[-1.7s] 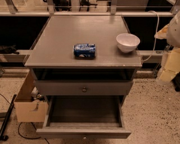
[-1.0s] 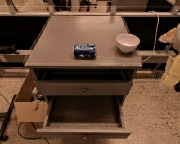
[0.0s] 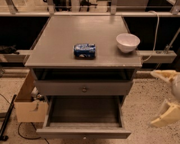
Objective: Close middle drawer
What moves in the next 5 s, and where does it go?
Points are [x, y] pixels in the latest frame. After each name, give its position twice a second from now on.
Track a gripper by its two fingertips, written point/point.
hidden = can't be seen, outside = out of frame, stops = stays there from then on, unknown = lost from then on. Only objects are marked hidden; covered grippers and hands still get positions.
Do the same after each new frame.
robot gripper: [151, 73]/[148, 124] [139, 96]/[138, 121] [130, 113]/[131, 118] [130, 114]/[131, 118] [127, 117]/[128, 121] [121, 123]/[121, 127] [119, 126]/[119, 130] [119, 129]/[118, 132] [119, 132]/[119, 136] [119, 132]/[119, 135] [117, 132]/[117, 135]

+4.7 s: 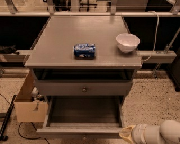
gray wooden drawer with knob: [84, 115] [84, 115] [84, 115] [84, 115] [84, 115] [84, 115] [84, 115] [84, 115] [84, 115] [85, 111] [85, 105]
robot gripper: [119, 132]/[119, 134] [116, 133]/[116, 135] [114, 134]/[114, 136] [111, 135]/[111, 137] [109, 137]/[109, 139] [107, 139]/[107, 142] [106, 140]/[106, 143] [106, 140]/[106, 143] [106, 140]/[105, 143] [110, 131]/[104, 143] [103, 123]/[97, 137]

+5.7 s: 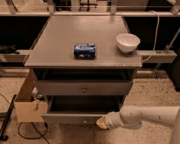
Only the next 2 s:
gray wooden drawer with knob: [85, 104] [85, 102] [85, 99] stops
robot gripper: [97, 122]/[97, 124] [98, 120]/[98, 122] [99, 120]/[98, 122] [99, 118]/[97, 122] [100, 114]/[94, 125]

